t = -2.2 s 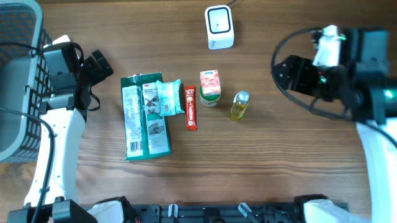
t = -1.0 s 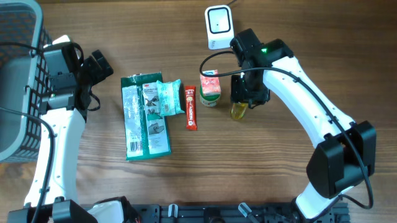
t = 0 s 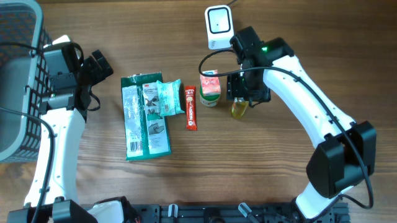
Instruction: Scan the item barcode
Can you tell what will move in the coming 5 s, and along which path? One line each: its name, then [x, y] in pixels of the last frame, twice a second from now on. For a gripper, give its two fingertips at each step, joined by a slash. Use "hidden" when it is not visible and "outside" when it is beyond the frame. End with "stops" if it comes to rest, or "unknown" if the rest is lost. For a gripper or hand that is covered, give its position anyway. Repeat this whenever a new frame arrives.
yellow bottle with silver cap: [240, 106] [240, 106] [240, 106] [240, 106] [240, 106] [240, 106] [245, 100] [245, 94] [234, 94] [233, 86] hidden
right gripper: [231, 98]/[254, 100] [232, 99]/[251, 101] [231, 102]/[250, 103] [232, 100]/[249, 102] [233, 99]/[249, 101] [234, 99]/[249, 101] [242, 93]/[254, 95] [250, 86]/[258, 89] [251, 86]/[253, 89] [244, 61]/[248, 63] [231, 15]/[238, 13]

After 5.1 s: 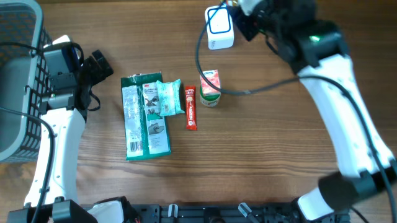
yellow bottle with silver cap: hidden hidden hidden hidden hidden [319, 80] [325, 84] [331, 88] stops
right gripper: [228, 6]/[236, 2] [221, 12]/[228, 8] [215, 17]/[223, 13] [217, 18]/[226, 15] [239, 6]/[248, 4] [313, 72]/[327, 73] [320, 76]/[334, 78] [326, 79]/[341, 84] [302, 50]/[314, 55] [233, 58]/[240, 66] [212, 74]/[217, 84]

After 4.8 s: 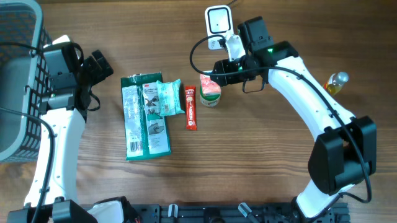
pink tissue pack: [210, 82] [210, 82] [210, 82] [210, 82] [210, 82] [210, 83] [209, 77] [214, 65] [228, 48] [241, 32] [243, 2]
right gripper: [212, 73]/[217, 84] [213, 75]/[216, 86] [213, 76]/[216, 87] [213, 76]/[215, 87] [213, 77]/[215, 88] [212, 79]/[213, 88] [213, 77]/[215, 83] [220, 67]/[222, 71] [233, 52]/[236, 56] [247, 37]/[250, 41] [250, 2]/[254, 7]

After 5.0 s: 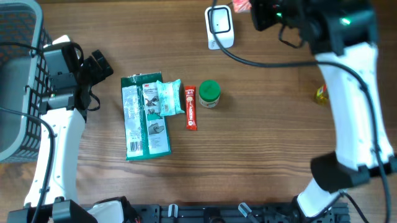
pink tissue pack: [243, 2] hidden hidden hidden [328, 37] [294, 82] [288, 95] hidden [295, 94] stops
right gripper: [250, 2]/[254, 7] [208, 14]/[215, 10] [206, 15]/[213, 12] [249, 10]/[255, 7] [312, 28]/[315, 35] [293, 77]/[294, 88] [281, 88]/[282, 99] [265, 84]/[267, 97] [241, 68]/[248, 78] [200, 87]/[221, 94] [200, 91]/[222, 99]

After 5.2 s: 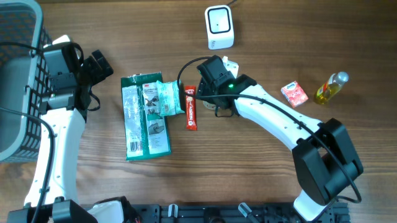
small jar with green lid: [212, 96] [224, 101] [241, 107] [241, 107] [241, 107] [241, 107] [241, 107] [241, 107] [241, 104] [209, 102] [204, 98]
right gripper: [200, 93]/[222, 100] [212, 100]/[235, 103] [228, 108]/[253, 105] [226, 111]/[252, 108] [228, 116]/[252, 111] [228, 115]/[252, 110] [229, 113]/[252, 109] [229, 114]/[252, 110] [230, 109]/[252, 106] [200, 97]/[222, 104] [197, 90]/[218, 101]

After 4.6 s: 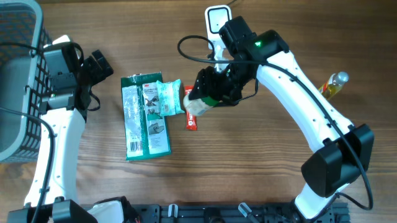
small jar with green lid: [201, 102] [205, 97] hidden hidden hidden hidden [265, 92] [266, 97] [269, 103] [268, 103] [285, 104]
right gripper: [193, 95]/[214, 105] [198, 89]/[219, 100] [203, 57]/[222, 64] [208, 25]/[224, 27] [211, 7]/[225, 5] [210, 7]/[225, 6] [241, 60]/[260, 62] [255, 84]/[280, 87] [250, 78]/[278, 81] [231, 97]/[252, 99] [251, 102]/[269, 104]

